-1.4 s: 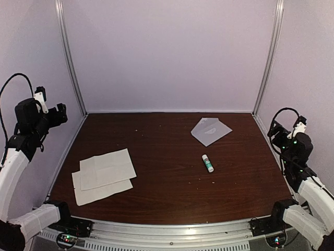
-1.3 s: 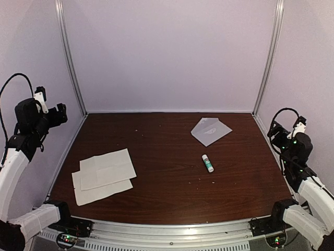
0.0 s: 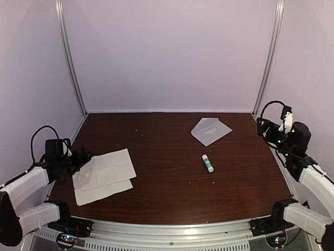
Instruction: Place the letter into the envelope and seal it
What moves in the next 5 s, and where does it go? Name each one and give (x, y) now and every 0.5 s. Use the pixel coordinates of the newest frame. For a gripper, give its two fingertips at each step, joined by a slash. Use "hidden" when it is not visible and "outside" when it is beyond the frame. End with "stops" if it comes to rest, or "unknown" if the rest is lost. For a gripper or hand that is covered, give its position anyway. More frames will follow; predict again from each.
creased letter with ornate border: (106, 169) (114, 170) (122, 171) (130, 172) (138, 173) (146, 174) stops
plain white paper sheet: (101, 184) (108, 184) (115, 184) (122, 184) (129, 184) (136, 185) stops
robot's left gripper: (80, 164)/(92, 153) (86, 167)/(98, 158) (97, 166)/(109, 158) (120, 167)/(133, 161) (132, 155)/(147, 151) (114, 135)/(129, 134) (116, 154)/(128, 154) (118, 159)/(128, 158) (119, 161)/(128, 160) (122, 161)/(130, 160) (125, 161)/(129, 161)
robot's right gripper: (257, 119)/(272, 125) (254, 121)/(268, 126) (250, 123)/(265, 128) (248, 122)/(263, 127) (241, 120)/(256, 124) (218, 118)/(231, 120) (190, 141)/(203, 143) (165, 159)/(176, 159) (162, 169)/(171, 169) (162, 173)/(171, 173) (162, 173)/(170, 172)

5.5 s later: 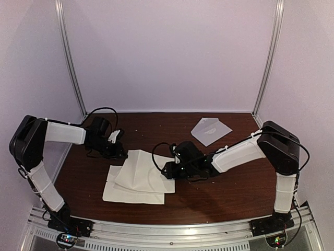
creased letter with ornate border: (148, 172) (151, 174) (152, 175) (152, 175) (152, 175) (152, 175) (151, 168) (141, 127) (154, 121) (173, 133) (177, 138)
robot's left gripper: (126, 157)/(127, 157) (126, 156)/(126, 156) (119, 163)/(125, 161) (116, 179)/(123, 176) (119, 182)/(124, 179) (121, 182)/(125, 179) (124, 179)/(124, 179) (128, 127)/(128, 127) (151, 117)/(151, 117) (157, 136)/(157, 136) (155, 137)/(155, 137)
robot's right gripper: (162, 172)/(170, 172) (163, 165)/(174, 165) (162, 163)/(174, 163) (165, 168)/(176, 168) (165, 169)/(175, 169) (165, 170)/(175, 170) (167, 168)/(177, 168) (184, 143)/(195, 144) (195, 126)/(209, 124) (198, 124)/(208, 115) (196, 121)/(200, 111)

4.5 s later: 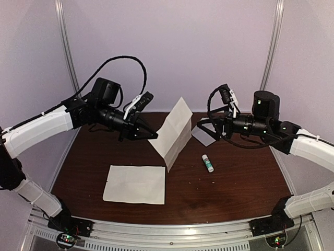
creased letter with ornate border: (174, 134) (177, 138) (179, 143) (182, 147) (185, 120) (181, 122) (178, 110) (174, 118) (170, 127) (173, 142) (173, 149)
robot's left gripper: (157, 136)/(157, 136) (155, 137)/(155, 137) (154, 139)/(154, 139) (156, 137)/(155, 142) (155, 125)/(155, 141) (156, 126)/(157, 139) (152, 119)/(152, 127) (152, 124)/(152, 124) (152, 126)/(152, 126) (156, 133)/(156, 133) (157, 140)/(157, 140)
robot's right gripper: (198, 124)/(207, 114) (195, 121)/(199, 111) (194, 130)/(194, 126) (197, 132)/(197, 132) (207, 107)/(207, 107) (203, 101)/(203, 101) (201, 102)/(201, 102) (199, 104)/(199, 104) (209, 98)/(214, 97) (188, 106)/(193, 100) (180, 136)/(182, 131)

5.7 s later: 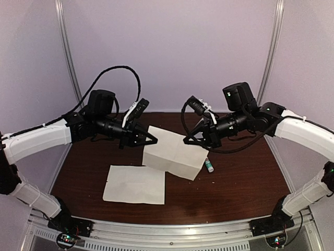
creased letter with ornate border: (175, 152) (189, 135) (191, 124) (171, 131) (163, 135) (164, 139) (165, 138) (166, 136) (167, 133) stops
robot's left gripper: (157, 141)/(157, 141) (149, 123)/(153, 133) (142, 117)/(151, 116) (151, 127)/(159, 119) (152, 131)/(159, 125) (153, 133)/(157, 131) (155, 135)/(155, 135) (146, 122)/(146, 122) (149, 120)/(149, 120) (146, 124)/(146, 124) (146, 123)/(146, 123)
robot's right gripper: (184, 142)/(184, 141) (194, 127)/(194, 127) (188, 121)/(188, 121) (167, 129)/(167, 129) (157, 135)/(157, 135) (156, 140)/(156, 140) (153, 146)/(161, 138) (160, 144)/(181, 128) (197, 120)/(212, 117) (206, 121)/(219, 122) (186, 138)/(194, 134)

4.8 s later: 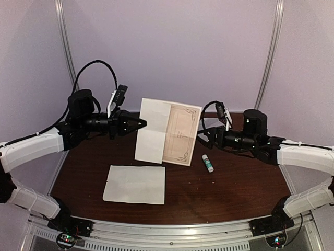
creased letter with ornate border: (168, 132) (163, 133) (159, 132) (156, 132) (156, 133) (155, 134) (156, 133) (157, 130) (157, 128) (153, 125) (148, 120)
robot's left gripper: (146, 123)/(146, 123) (146, 123)/(146, 123) (146, 123)/(146, 123) (146, 124)/(146, 124) (146, 125)/(146, 125) (147, 127)/(147, 127) (149, 123)/(145, 132) (151, 129)/(150, 132) (150, 129)/(150, 129) (147, 126)/(147, 126) (142, 121)/(142, 121)
robot's right gripper: (194, 134)/(203, 132) (173, 142)/(178, 137) (168, 138)/(171, 133) (161, 133)/(164, 129) (161, 131)/(162, 127) (156, 127)/(157, 126) (156, 125)/(156, 125) (158, 122)/(158, 122) (159, 130)/(162, 126) (159, 132)/(160, 130) (157, 142)/(157, 142)

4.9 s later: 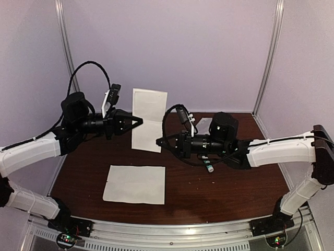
creased letter with ornate border: (148, 120) (147, 118) (147, 119) (149, 121) (151, 124) (152, 126) (153, 126) (143, 115) (120, 106) (115, 104) (116, 105)
robot's left gripper: (142, 120)/(142, 120) (140, 118)/(140, 118) (141, 120)/(141, 120) (144, 124)/(144, 124) (145, 125)/(145, 125) (147, 126)/(146, 127) (147, 128)/(147, 128) (135, 111)/(135, 111) (111, 105)/(111, 105) stops
robot's right gripper: (157, 142)/(157, 142) (156, 147)/(156, 147) (154, 141)/(158, 137) (158, 110)/(158, 110) (162, 103)/(163, 102) (164, 99)/(164, 99) (164, 101)/(164, 100) (171, 109)/(182, 106) (197, 120)/(214, 122) (193, 128)/(209, 128) (190, 134)/(205, 134)

